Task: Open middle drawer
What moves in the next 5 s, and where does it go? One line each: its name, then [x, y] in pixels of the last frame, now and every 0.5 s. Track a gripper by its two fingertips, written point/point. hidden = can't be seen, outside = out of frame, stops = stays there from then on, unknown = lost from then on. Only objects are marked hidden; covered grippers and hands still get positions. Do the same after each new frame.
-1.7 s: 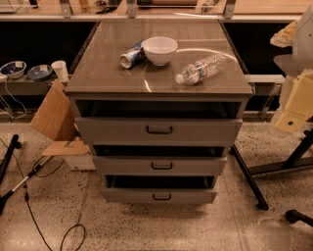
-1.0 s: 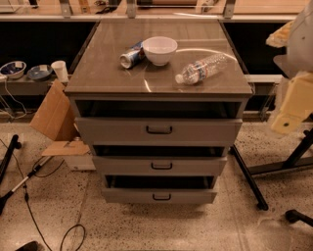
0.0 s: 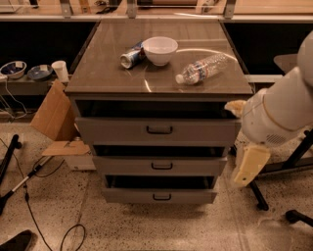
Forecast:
robot gripper: [225, 106]/[235, 185] [219, 123]/[227, 197] [213, 140]/[219, 208] [207, 151]/[210, 215] [189, 153]/[190, 212] [176, 154]/[177, 209] [166, 153]/[167, 204] [160, 152]/[158, 198] [161, 151]/[156, 192] [163, 150]/[156, 188] [165, 152]/[159, 191]

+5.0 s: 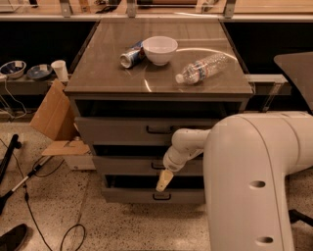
gray drawer with black handle: [160, 161] [160, 162] [160, 162] [160, 164] [160, 165] [160, 167] [160, 168] [160, 169] [160, 170] [160, 173] [160, 175]
robot gripper: [165, 152]/[159, 191] [166, 156]/[161, 194] [167, 157]/[162, 196] [172, 161]/[168, 202] [175, 164]/[173, 206] [176, 166]/[176, 209] [178, 168]/[178, 211] [179, 171]/[180, 214] [180, 173]/[182, 216] [180, 177]/[183, 220] [180, 179]/[182, 222]

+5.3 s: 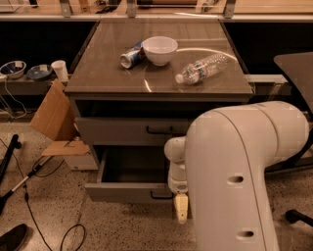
gray drawer with black handle: [160, 175] [160, 176] [160, 176] [160, 177] [160, 179] [160, 181] [160, 183] [160, 185] stops
robot gripper: [180, 180]/[182, 224] [180, 182]/[182, 225] [180, 183]/[183, 226] [181, 185]/[184, 228] [183, 188]/[186, 231] [185, 191]/[188, 234] [187, 195]/[191, 239] [189, 198]/[193, 243] [189, 200]/[194, 245] [195, 202]/[199, 249] [202, 204]/[206, 249]

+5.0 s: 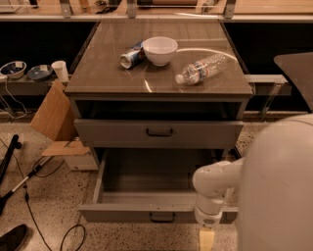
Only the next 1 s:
robot gripper: [202, 204]/[206, 249] [209, 208]/[213, 249] [222, 215]/[229, 249]

